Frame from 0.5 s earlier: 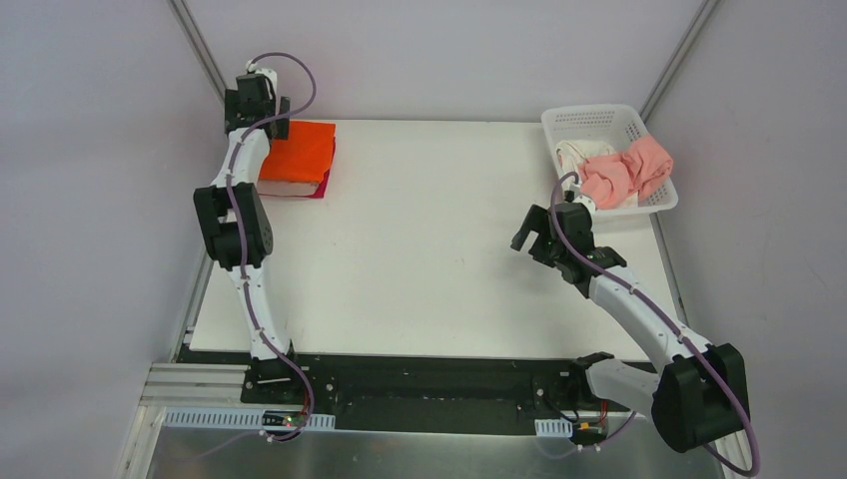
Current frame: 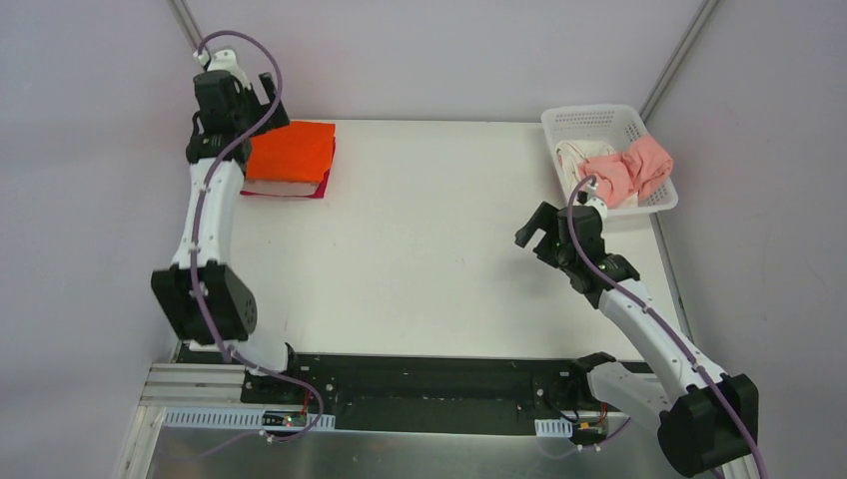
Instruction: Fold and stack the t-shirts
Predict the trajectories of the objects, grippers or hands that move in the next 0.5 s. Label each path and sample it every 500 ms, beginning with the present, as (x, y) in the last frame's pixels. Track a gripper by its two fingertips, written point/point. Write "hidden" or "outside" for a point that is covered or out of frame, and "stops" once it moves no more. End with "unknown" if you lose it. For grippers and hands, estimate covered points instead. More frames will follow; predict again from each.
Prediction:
robot's left gripper: (243, 119)/(284, 108) (306, 258)/(343, 248)

